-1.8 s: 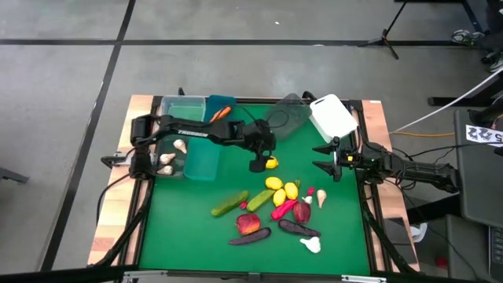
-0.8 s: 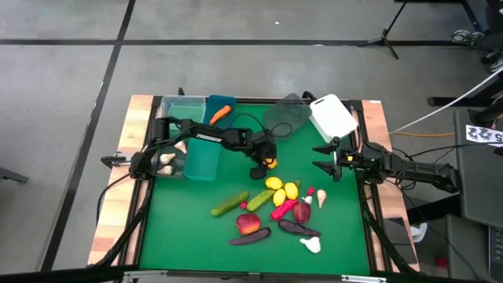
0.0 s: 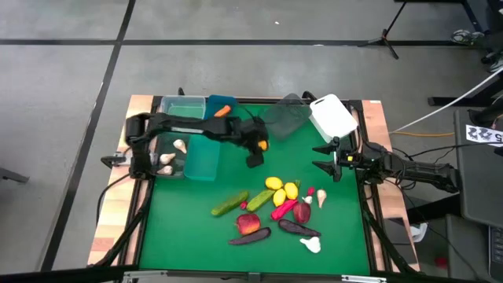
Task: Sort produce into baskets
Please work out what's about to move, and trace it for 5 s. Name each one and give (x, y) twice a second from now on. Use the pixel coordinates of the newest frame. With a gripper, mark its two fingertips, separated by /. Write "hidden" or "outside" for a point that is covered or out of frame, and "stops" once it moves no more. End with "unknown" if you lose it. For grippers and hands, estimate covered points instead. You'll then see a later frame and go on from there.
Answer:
yellow lemon: (260, 145) hidden hidden hidden hidden hidden (184, 119) (186, 119) (189, 119) stops
robot's left gripper: (261, 140)/(263, 149) (215, 99)/(223, 106) (183, 100)/(192, 102) (169, 104)/(178, 106) (172, 105)/(181, 107) (175, 107)/(184, 110) (173, 108)/(188, 112) (205, 112)/(217, 120) (236, 168)/(241, 184) (237, 191)/(242, 206) (231, 194)/(236, 210)

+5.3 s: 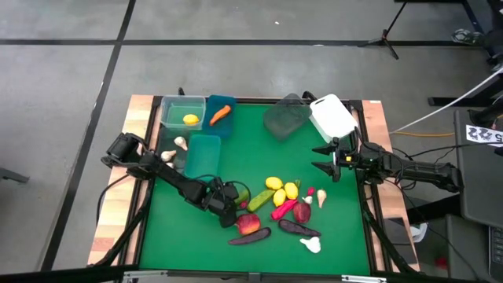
dark green cucumber: (229, 204) (230, 196) (219, 166) (203, 153) hidden (202, 152) stops
robot's left gripper: (231, 197)/(236, 209) (235, 200)/(238, 208) (212, 158)/(221, 162) (195, 151)/(204, 153) (195, 149)/(204, 152) (198, 148)/(207, 151) (199, 148)/(211, 154) (227, 148)/(238, 158) (230, 146)/(240, 157) (268, 158)/(271, 173) (278, 169)/(276, 183)

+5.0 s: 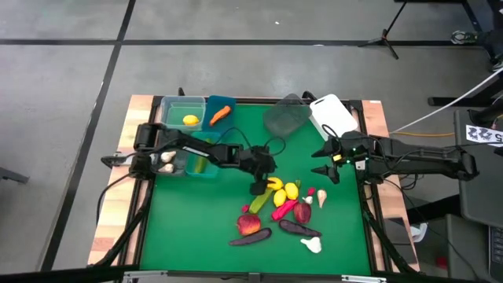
yellow lemon: (273, 183) (274, 183) (274, 183) (275, 181) (281, 169) (283, 139) (281, 130) (284, 116) (283, 102) stops
robot's left gripper: (278, 169)/(276, 183) (276, 174)/(274, 188) (276, 176)/(274, 189) (273, 179)/(273, 187) (280, 167)/(281, 175) (281, 138)/(284, 146) (280, 129)/(284, 136) (284, 112)/(289, 119) (279, 103)/(284, 109) stops
robot's right gripper: (312, 171)/(312, 157) (312, 171)/(312, 157) (312, 171)/(312, 157) (312, 170)/(312, 157) (311, 166)/(313, 153) (311, 162)/(315, 149) (311, 162)/(315, 149) (311, 160)/(316, 147) stops

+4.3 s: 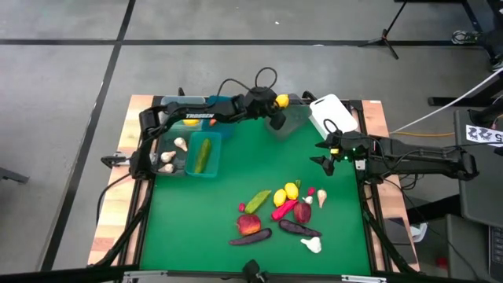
yellow lemon: (281, 101) (282, 102) (283, 103) (285, 103) (287, 103) (287, 111) (288, 121) hidden (282, 116) stops
robot's left gripper: (279, 103)/(284, 108) (280, 104)/(285, 109) (281, 106)/(286, 111) (283, 104)/(288, 109) (286, 106)/(290, 111) (282, 110)/(287, 115) (287, 114)/(292, 125) (285, 141)/(283, 155) (295, 174)/(286, 185) (303, 184)/(292, 193) (299, 189)/(289, 198)

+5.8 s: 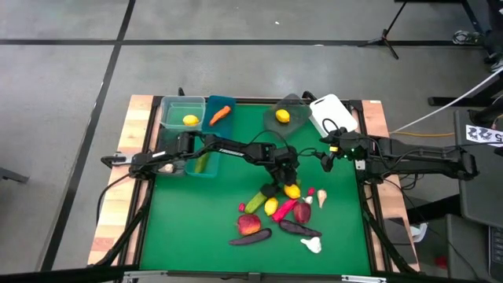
yellow lemon: (292, 190) (293, 185) (294, 179) (291, 153) (283, 122) (281, 115) (281, 119) (277, 127) hidden (277, 129) (277, 129)
robot's left gripper: (295, 186)/(287, 195) (296, 186)/(290, 194) (295, 178)/(292, 186) (290, 144)/(289, 154) (278, 114)/(283, 122) (277, 112)/(283, 119) (277, 113)/(283, 121) (281, 111)/(287, 123) (276, 162)/(271, 176) (286, 192)/(276, 206) (283, 200)/(275, 212)

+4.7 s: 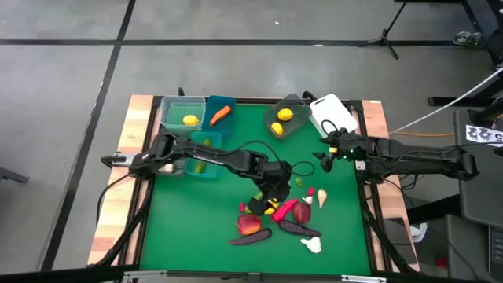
yellow lemon: (270, 206) (270, 206) (271, 207) (271, 208) (276, 174) (280, 140) (279, 127) (277, 120) (274, 113) (276, 120) (277, 120)
light green gourd: (257, 201) (256, 200) (251, 197) (246, 193) (246, 193) (246, 193) (246, 193) (246, 193) (246, 193) (246, 193) hidden
robot's left gripper: (285, 197)/(276, 209) (281, 199)/(273, 211) (274, 203)/(267, 214) (275, 203)/(268, 213) (277, 190)/(273, 199) (280, 135)/(282, 145) (277, 105)/(282, 114) (279, 106)/(283, 115) (278, 108)/(284, 119) (261, 142)/(262, 156) (260, 191)/(256, 208)

